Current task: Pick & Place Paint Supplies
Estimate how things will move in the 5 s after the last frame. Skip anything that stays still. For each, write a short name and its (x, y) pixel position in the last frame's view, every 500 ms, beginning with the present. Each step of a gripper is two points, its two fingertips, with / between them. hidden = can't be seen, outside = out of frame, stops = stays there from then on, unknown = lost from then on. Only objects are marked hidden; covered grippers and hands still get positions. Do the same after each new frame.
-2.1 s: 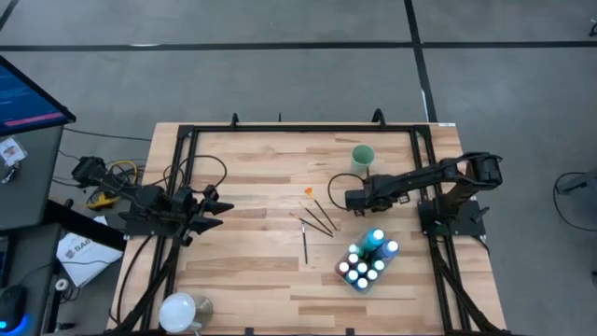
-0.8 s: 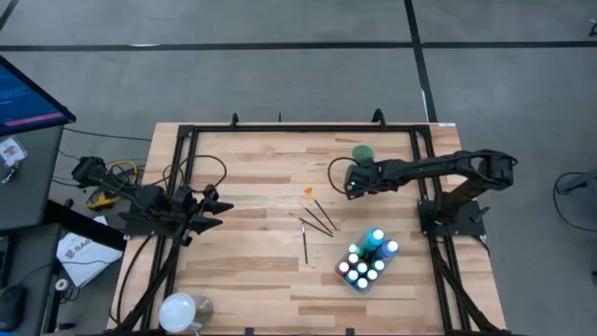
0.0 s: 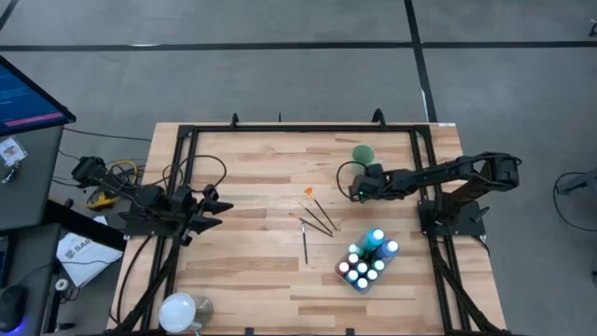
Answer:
robot's right gripper: (365, 192)/(372, 190) (378, 197)/(378, 197) (386, 192)/(386, 192) (373, 179)/(373, 179) (365, 178)/(365, 178) (370, 171)/(370, 171) (366, 159)/(366, 159) (345, 143)/(348, 145) (326, 182)/(329, 179) (303, 198)/(310, 192) (302, 199)/(312, 191)

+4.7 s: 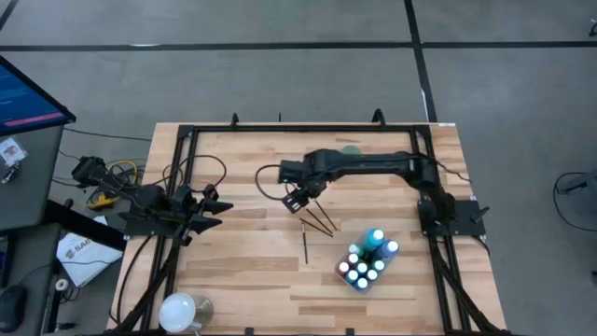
orange fan paintbrush: (321, 208) (321, 208) (321, 208) (321, 208) (321, 208) (319, 206) (309, 191) (316, 167) (345, 146) (353, 147) hidden
robot's right gripper: (302, 199)/(309, 193) (302, 195)/(313, 186) (300, 193)/(309, 185) (304, 195)/(312, 187) (309, 198)/(315, 191) (310, 194)/(311, 194) (301, 182)/(301, 182) (308, 135)/(308, 135) (341, 116)/(341, 116) (354, 128)/(354, 128) (354, 142)/(354, 142)

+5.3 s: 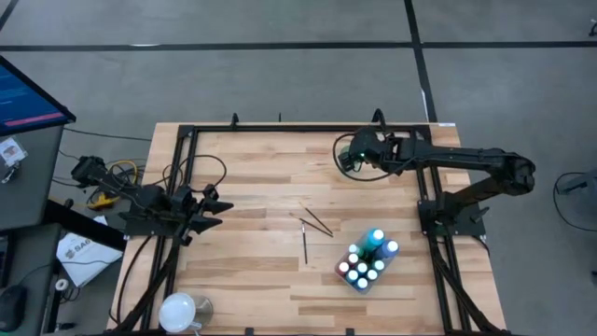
robot's right gripper: (355, 143)/(355, 143) (346, 147)/(356, 141) (317, 156)/(327, 147) (302, 202)/(313, 192) (297, 219)/(308, 209) (297, 208)/(308, 198) (294, 204)/(303, 193) (293, 209)/(302, 199) (301, 210)/(305, 205) (304, 206)/(305, 206) (302, 198)/(302, 198)

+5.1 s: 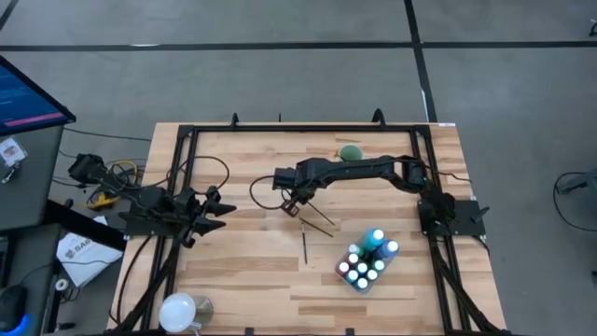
thin black paintbrush: (316, 210) (334, 179) (351, 148) (354, 144) (351, 148) (348, 151) (347, 152) (346, 154) hidden hidden (344, 154)
robot's right gripper: (301, 196)/(301, 196) (310, 151)/(310, 151) (337, 113)/(337, 113) (342, 115)/(342, 115) (346, 128)/(346, 128) (348, 130)/(348, 130) (349, 135)/(349, 135) (346, 136)/(350, 134) (324, 151)/(332, 140) (287, 190)/(293, 178) (283, 214)/(288, 204)

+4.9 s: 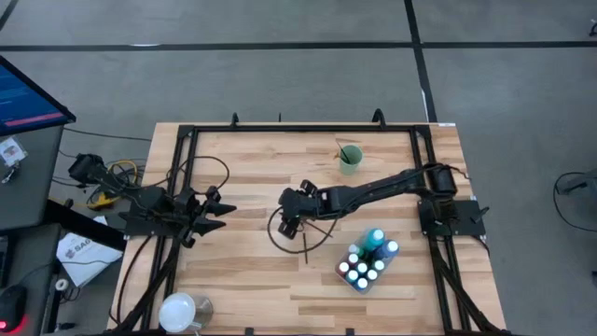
black paintbrush with gold tip: (312, 225) (312, 225) (312, 225) (314, 220) (318, 204) (332, 170) (347, 144) (348, 143) (347, 149) stops
robot's right gripper: (280, 211)/(286, 202) (286, 219)/(291, 210) (296, 213)/(298, 209) (298, 212)/(298, 212) (295, 193)/(295, 193) (311, 144)/(311, 144) (340, 121)/(340, 121) (343, 124)/(343, 124) (343, 131)/(343, 130) (333, 142)/(338, 136) (307, 184)/(314, 177)

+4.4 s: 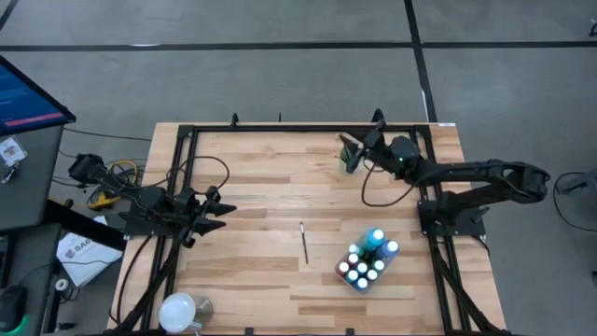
paintbrush with silver ferrule: (305, 243) (305, 243) (305, 243) (305, 243) (305, 243) (308, 241) (304, 224) (291, 219) (278, 229) (268, 237) (260, 245)
robot's right gripper: (339, 135)/(344, 130) (313, 173)/(321, 167) (289, 221)/(300, 214) (295, 228)/(307, 221) (295, 228)/(306, 221) (302, 230)/(303, 229) (292, 212)/(292, 212) (300, 157)/(300, 157) (287, 174)/(289, 171) (253, 206)/(262, 194) (239, 222)/(248, 210)

